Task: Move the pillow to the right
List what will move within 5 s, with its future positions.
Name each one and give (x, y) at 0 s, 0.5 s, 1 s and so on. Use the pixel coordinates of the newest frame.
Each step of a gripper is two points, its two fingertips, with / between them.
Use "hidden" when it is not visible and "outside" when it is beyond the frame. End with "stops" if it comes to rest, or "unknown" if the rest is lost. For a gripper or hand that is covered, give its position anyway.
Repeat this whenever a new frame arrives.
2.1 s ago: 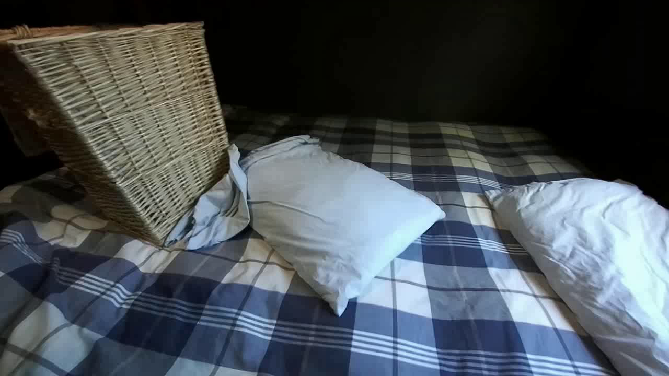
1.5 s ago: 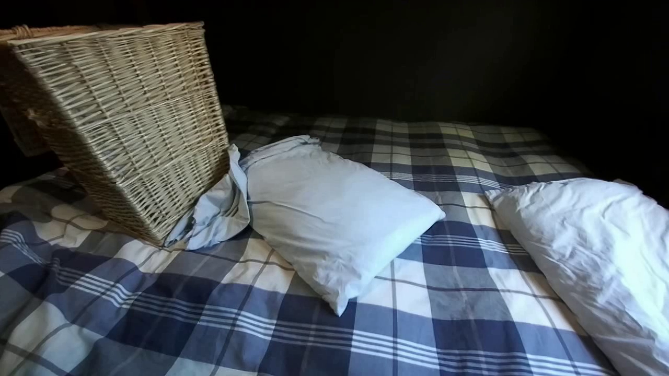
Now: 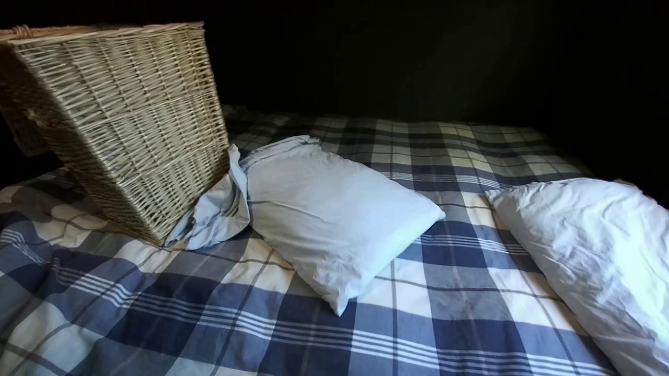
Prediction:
gripper: outside outside (109, 112)/(76, 77) (201, 167)/(162, 133) (211, 171)/(173, 138) (212, 170)/(173, 138) (239, 175)/(201, 142) (298, 196)/(263, 166) (356, 215)/(322, 189) (382, 232)/(350, 209) (389, 238)/(358, 215)

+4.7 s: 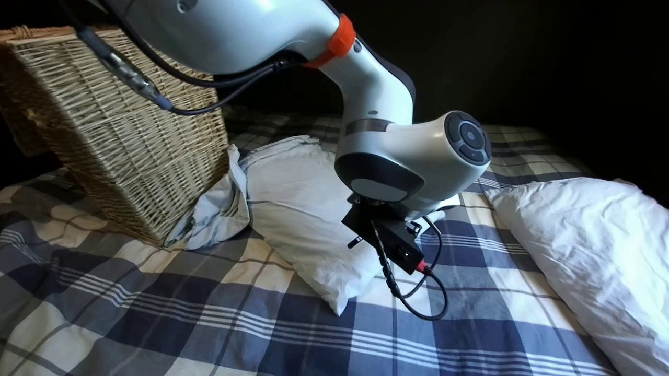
small pale blue pillow: (337, 215) (337, 215) (337, 215) (337, 215) (337, 215) (338, 214) (341, 213) (344, 210) (376, 209) (410, 224) (445, 243)
gripper: (387, 239)/(356, 215) (389, 238)/(358, 215) (397, 246)/(367, 222) (401, 258)/(373, 234) (396, 262)/(372, 236) (387, 252)/(371, 229) (379, 237)/(375, 228) (385, 223)/(383, 218) (425, 209)/(423, 202) (489, 226)/(487, 218) (576, 262)/(575, 253)

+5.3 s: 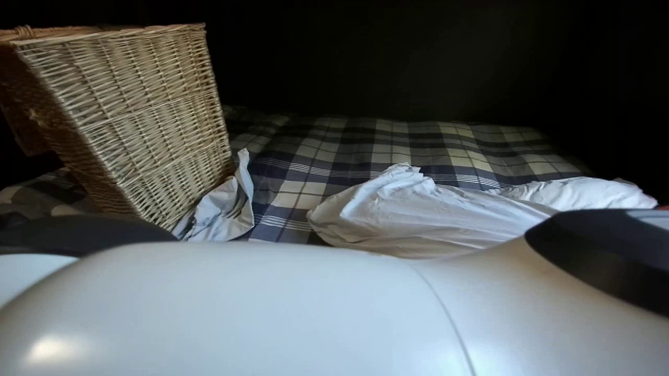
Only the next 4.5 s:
small pale blue pillow: (465, 256) (480, 265) (482, 267) (483, 268) (484, 270) (484, 272) (482, 272) (477, 272) (469, 270) (490, 264)
gripper: (626, 285)/(625, 275) outside (593, 267)/(585, 225) (590, 274)/(560, 229) (640, 266)/(586, 227) (668, 271)/(598, 243) (593, 262)/(536, 245) (571, 257)/(512, 243) (520, 256)/(464, 243) (430, 250)/(379, 240)

